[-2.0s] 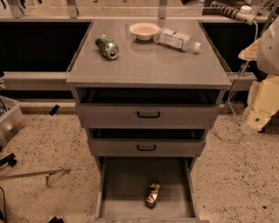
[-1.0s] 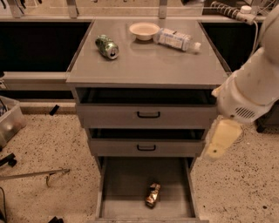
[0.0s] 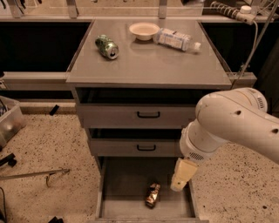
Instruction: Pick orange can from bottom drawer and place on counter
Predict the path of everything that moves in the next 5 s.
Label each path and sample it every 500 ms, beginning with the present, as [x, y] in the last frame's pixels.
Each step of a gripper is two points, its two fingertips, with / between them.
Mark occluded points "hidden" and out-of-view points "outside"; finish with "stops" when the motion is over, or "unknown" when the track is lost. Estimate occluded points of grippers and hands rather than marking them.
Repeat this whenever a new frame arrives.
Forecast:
robot gripper: [182, 132]/[175, 189] [181, 139]/[178, 192] [181, 145]/[180, 195] [179, 150]/[183, 196] [176, 150]/[183, 195] [172, 151]/[184, 195] [167, 153]/[185, 194] [166, 155]/[185, 193] [164, 159]/[183, 196] [160, 163]/[178, 199] [154, 166]/[171, 200]

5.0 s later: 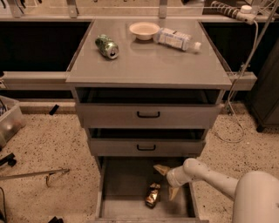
robot gripper: [154, 166]/[171, 200] [154, 167]/[172, 200] [149, 169]/[168, 202] [145, 173]/[164, 204] [143, 176]/[162, 207] [141, 180]/[161, 211] [139, 179]/[159, 210] [139, 180]/[158, 209] [140, 183]/[156, 208] [142, 187]/[152, 203] [143, 189]/[150, 202]

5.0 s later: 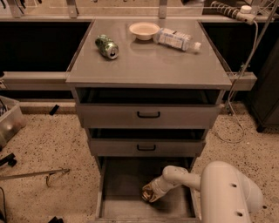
orange can: [151, 190] [156, 193] [163, 188] [173, 194] [176, 193] [178, 185] [182, 167] [178, 152] [177, 148] [182, 126] [187, 87]
robot gripper: [143, 189]/[150, 202] [147, 190]/[154, 205] [154, 186]/[160, 201] [163, 192]/[168, 206] [167, 192]/[171, 206] [169, 183]/[172, 197] [172, 166]/[173, 179] [167, 153]/[169, 166] [166, 149]/[167, 161] [170, 126]/[172, 140] [173, 87]/[175, 101]

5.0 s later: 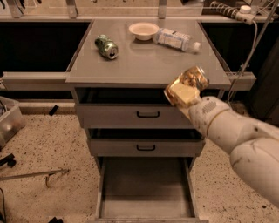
orange can: [187, 87] [175, 47] [173, 33] [169, 30] [167, 24] [164, 25] [162, 46] [156, 63] [156, 63] [160, 61] [163, 61]
robot gripper: [173, 87]/[175, 101] [160, 47]/[165, 64] [157, 34]/[163, 51] [154, 31]/[160, 50] [152, 23]/[160, 44] [151, 22]/[161, 45] [150, 41]/[161, 63] [144, 57]/[156, 79] [143, 58]/[155, 79] [149, 55]/[159, 76] [153, 54]/[162, 75]

